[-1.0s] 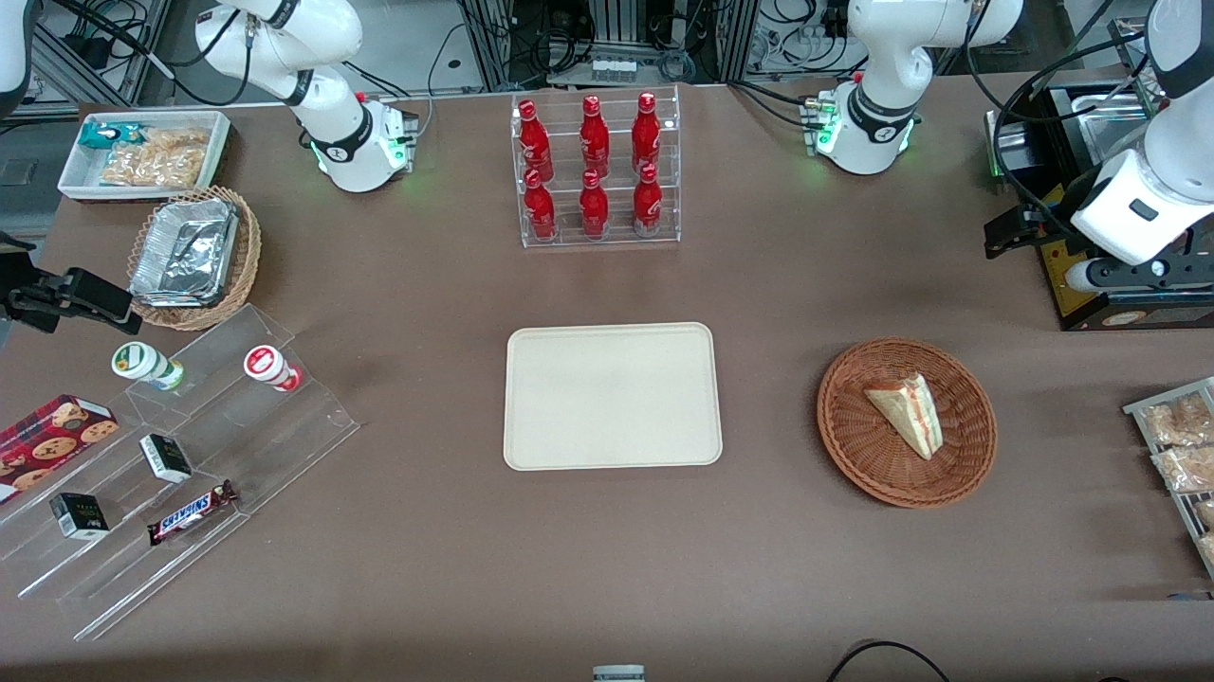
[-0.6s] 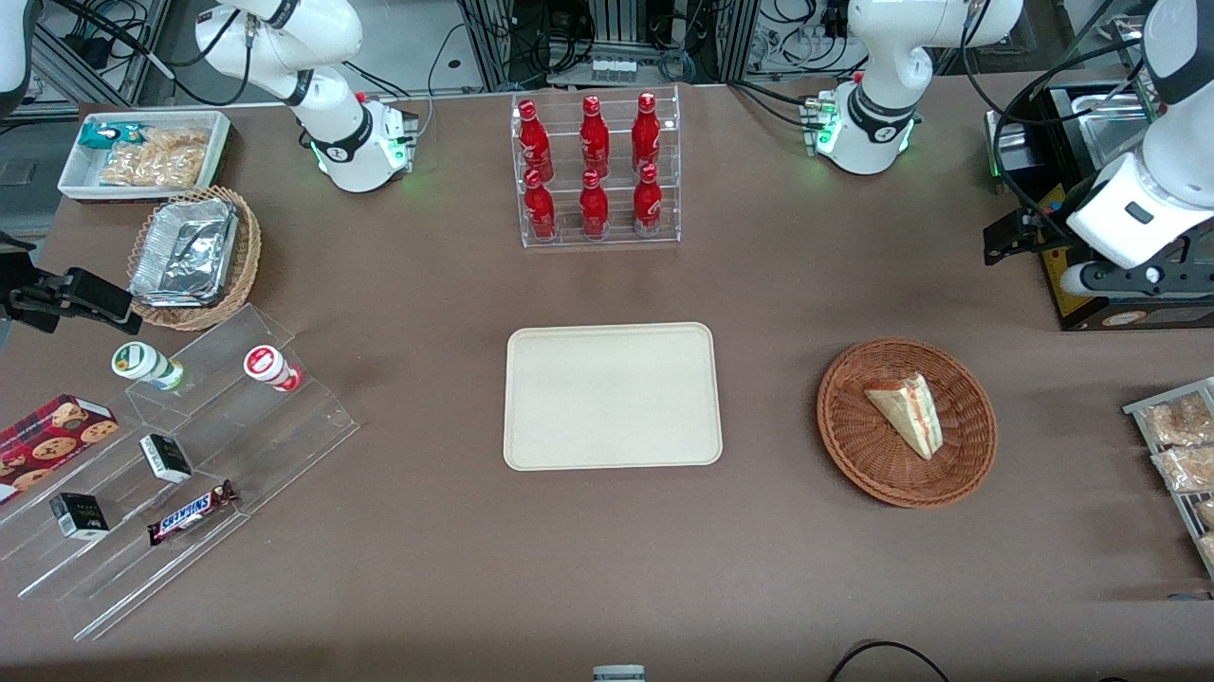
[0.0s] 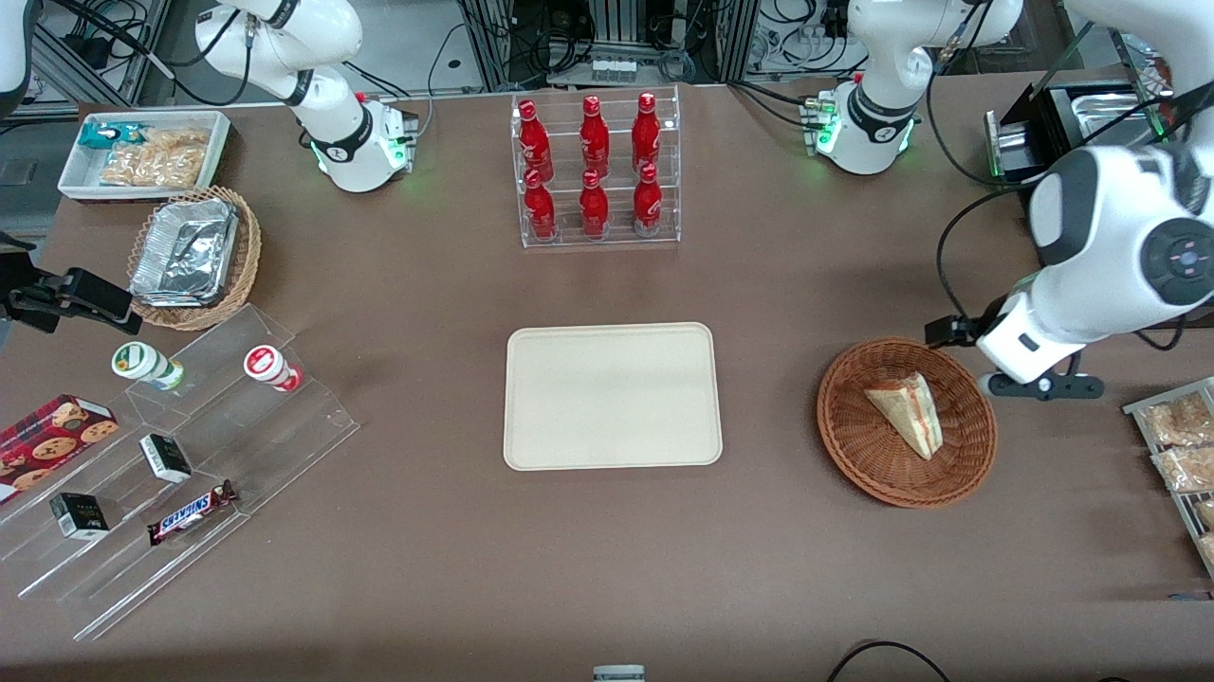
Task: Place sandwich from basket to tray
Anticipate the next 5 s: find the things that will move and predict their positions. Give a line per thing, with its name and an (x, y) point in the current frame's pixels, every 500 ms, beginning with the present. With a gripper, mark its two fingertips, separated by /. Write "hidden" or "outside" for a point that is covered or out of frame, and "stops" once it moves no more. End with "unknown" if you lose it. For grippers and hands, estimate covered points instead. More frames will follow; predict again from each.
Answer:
wrapped triangular sandwich: (909, 413) (909, 413) (909, 413) (909, 414) (909, 419) (823, 421) (711, 422) (638, 411) (617, 398) stops
gripper: (933, 344)/(996, 346) (907, 373)/(960, 362) (906, 407)/(943, 375) (896, 408)/(928, 377) (907, 405)/(916, 396) (845, 411)/(854, 409) (710, 409)/(718, 408) (630, 386)/(639, 384) (612, 378)/(620, 377) (610, 372)/(618, 371) (592, 377)/(629, 372)

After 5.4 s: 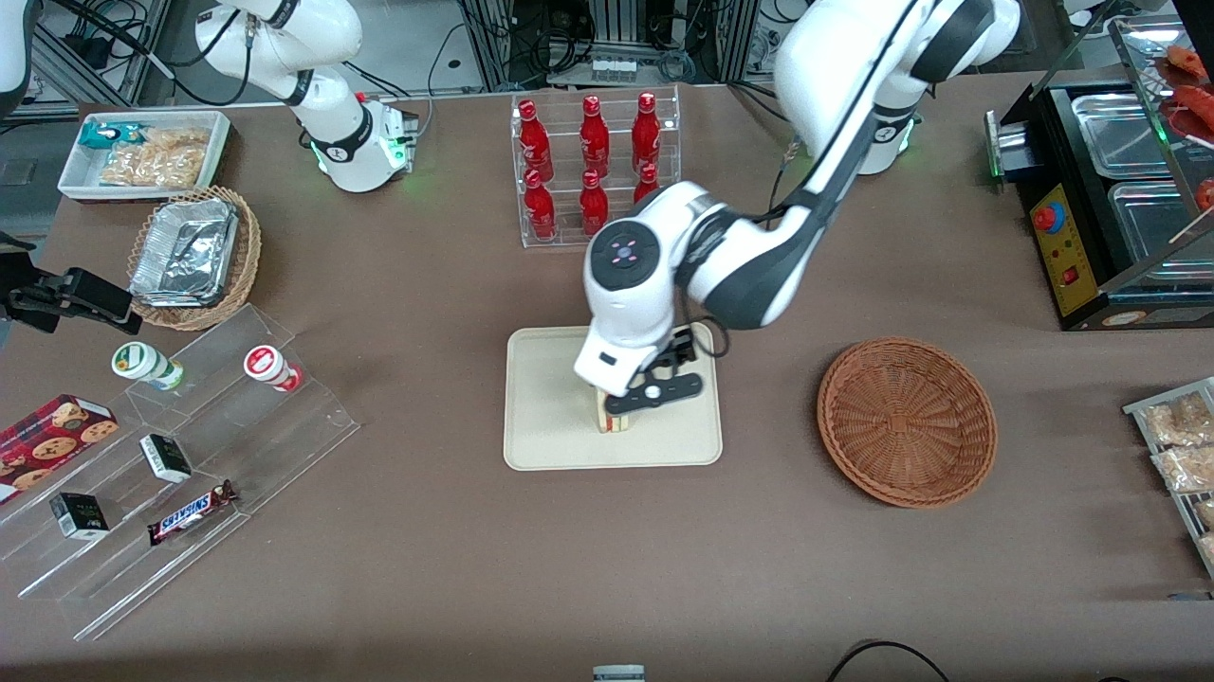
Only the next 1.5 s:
gripper: (615, 385)/(672, 370) (725, 393)/(785, 373) (852, 354)/(918, 343) (939, 286)/(1009, 289)

